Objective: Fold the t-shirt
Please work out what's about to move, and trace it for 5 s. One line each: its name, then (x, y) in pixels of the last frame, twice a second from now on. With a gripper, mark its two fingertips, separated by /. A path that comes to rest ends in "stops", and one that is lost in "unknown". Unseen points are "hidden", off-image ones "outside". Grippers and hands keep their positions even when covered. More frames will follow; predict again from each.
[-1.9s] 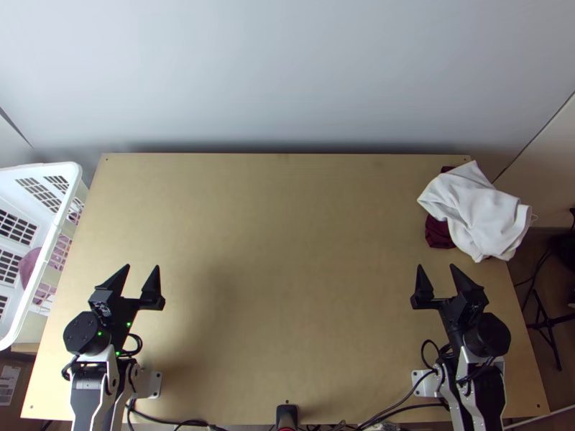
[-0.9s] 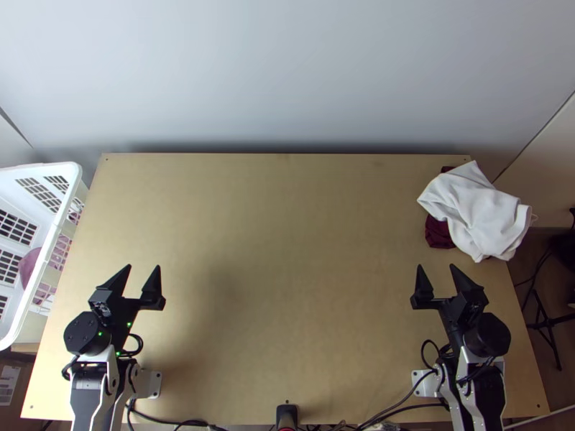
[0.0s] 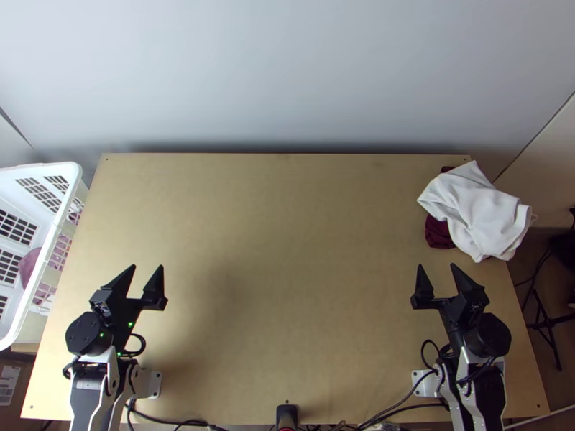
robot's left gripper: (139, 267)/(167, 269) (136, 255)/(166, 257) (133, 230)/(165, 234) (134, 178)/(167, 180) (144, 145)/(176, 146) (105, 142)/(136, 136) (26, 167)/(58, 156) outside/(22, 191) (11, 223)/(33, 209) (16, 244)/(37, 230) (25, 274)/(45, 259)
robot's right gripper: (416, 265)/(451, 264) (425, 247)/(457, 245) (411, 225)/(443, 220) (407, 177)/(442, 173) (392, 133)/(429, 129) (363, 134)/(399, 128) (350, 154)/(384, 149) (347, 164)/(381, 157) (355, 163)/(389, 157) (356, 167)/(389, 161) (355, 170)/(387, 163)

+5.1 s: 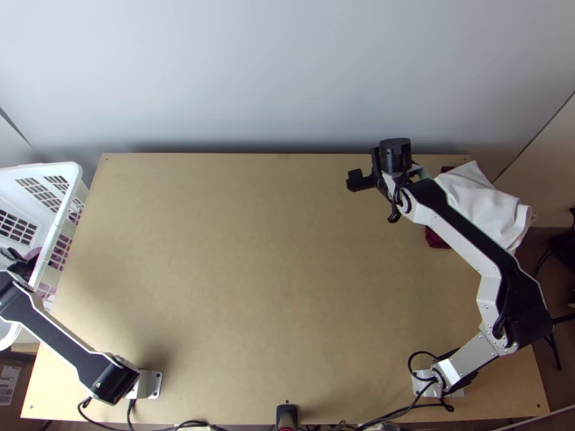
pink t-shirt: (41, 268) (41, 269) (35, 265) (27, 244) (59, 224) (139, 223) (215, 237) (265, 248) (278, 252) stops
robot's left gripper: (27, 278)/(47, 264) (32, 291)/(49, 279) (14, 271)/(15, 269) outside (43, 173)/(45, 171) (202, 211)/(204, 212) (293, 245)/(295, 247) (353, 248)/(355, 250) (333, 242)/(356, 264) (262, 248)/(285, 270) (224, 259)/(249, 274)
robot's right gripper: (355, 170)/(387, 162) (354, 172)/(387, 163) (354, 173)/(387, 164) (356, 170)/(390, 162) (371, 178)/(405, 174) (397, 192)/(431, 196) (426, 206)/(458, 217) (437, 218)/(468, 232) (445, 222)/(475, 238) (391, 233)/(424, 235) (366, 255)/(398, 243)

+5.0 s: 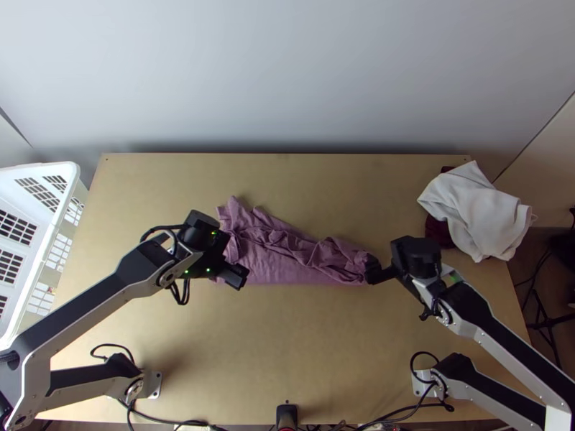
pink t-shirt: (278, 252) (278, 252) (278, 252) (324, 232) (371, 212) (418, 192) (421, 191) (425, 190) (428, 189) (429, 191) (429, 194)
robot's left gripper: (224, 259)/(249, 274) (203, 261)/(230, 272) (196, 262)/(224, 273) (197, 265)/(224, 276) (197, 267)/(224, 277) (237, 278)/(260, 299) (328, 275)/(346, 304) (382, 283)/(399, 312) (367, 271)/(372, 278) (339, 209)/(343, 212) (322, 218)/(348, 239)
robot's right gripper: (366, 255)/(398, 243) (351, 270)/(373, 255) (363, 251)/(364, 251) (408, 152)/(408, 152) (491, 119)/(492, 119) (489, 103)/(490, 103) (483, 110)/(484, 110) (497, 104)/(497, 104) (502, 101)/(503, 101) stops

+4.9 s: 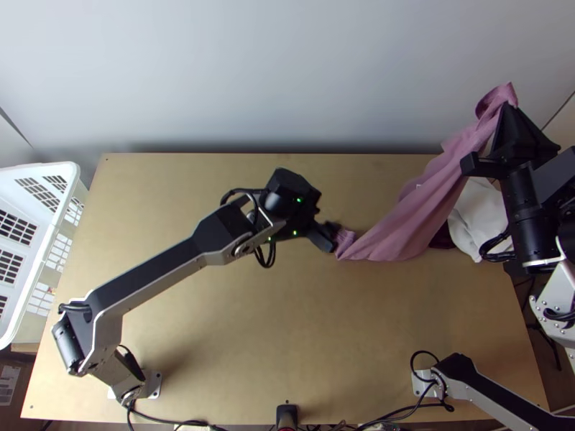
pink t-shirt: (429, 194) (432, 193) (435, 192) (438, 191) (440, 191) (443, 192) (451, 195) (449, 202) (444, 206) (444, 205) (448, 199)
robot's left gripper: (319, 212)/(343, 230) (355, 237)/(376, 262) (373, 253)/(383, 268) (348, 239)/(350, 241) (322, 221)/(326, 225) (340, 236)/(359, 259) (373, 244)/(389, 271) (380, 243)/(382, 247) (357, 226)/(373, 249) (354, 228)/(370, 250) (359, 227)/(361, 230)
robot's right gripper: (503, 98)/(504, 98) (509, 100)/(510, 100) (517, 98)/(518, 98) (522, 96)/(522, 96) (527, 92)/(528, 92) (530, 95)/(531, 95) (540, 101)/(541, 101) (541, 106)/(541, 106) (527, 109)/(528, 109) (526, 106)/(527, 106) (540, 99)/(540, 99)

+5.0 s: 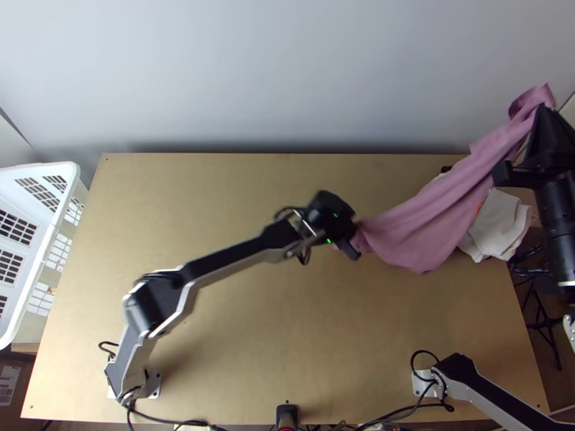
pink t-shirt: (448, 199) (415, 178) (416, 208) (438, 207) (492, 189) (434, 189) (449, 183) (447, 190) (441, 201) (445, 208) (436, 215)
robot's left gripper: (359, 227)/(361, 230) (292, 163)/(294, 164) (258, 206)/(259, 208) (263, 230)/(270, 239) (278, 274)/(290, 294) (319, 278)/(334, 299) (346, 302)/(352, 311) (357, 297)/(362, 306) (352, 276)/(369, 301) (344, 257)/(359, 279) (377, 280)/(380, 285)
robot's right gripper: (540, 99)/(540, 99) outside outside outside (560, 62)/(560, 62) (530, 77)/(530, 77) (536, 72)/(536, 73) (531, 70)/(531, 70) (529, 85)/(530, 85) (522, 103)/(522, 103) (502, 114)/(502, 114)

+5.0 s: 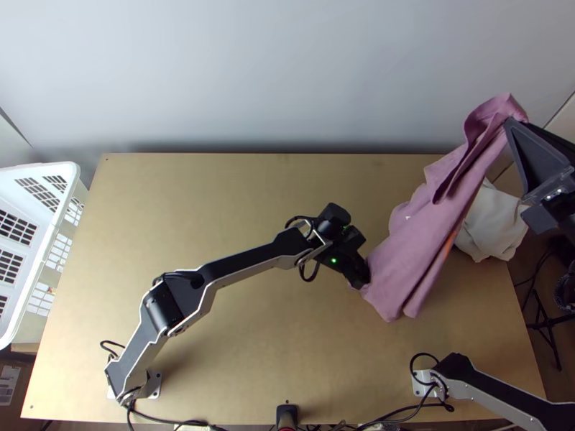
pink t-shirt: (436, 215) (435, 196) (423, 183) (396, 214) (386, 236) (393, 225) (395, 226) (397, 227) (393, 229) (390, 231) (391, 226)
robot's left gripper: (377, 280)/(380, 285) (368, 214)/(369, 214) (278, 116)/(278, 116) (302, 297)/(302, 298) (264, 367)/(257, 411) (274, 327)/(281, 361) (305, 278)/(323, 298) (345, 271)/(362, 285) (346, 254)/(363, 267) (349, 252)/(351, 253) (304, 176)/(305, 177)
robot's right gripper: (502, 114)/(502, 114) (514, 81)/(515, 81) (527, 31)/(527, 31) (475, 84)/(476, 84) (455, 114)/(455, 114) (449, 113)/(449, 113) (450, 121)/(450, 121) (455, 125)/(455, 125) (461, 129)/(462, 129) (461, 129)/(461, 129) (466, 98)/(466, 98)

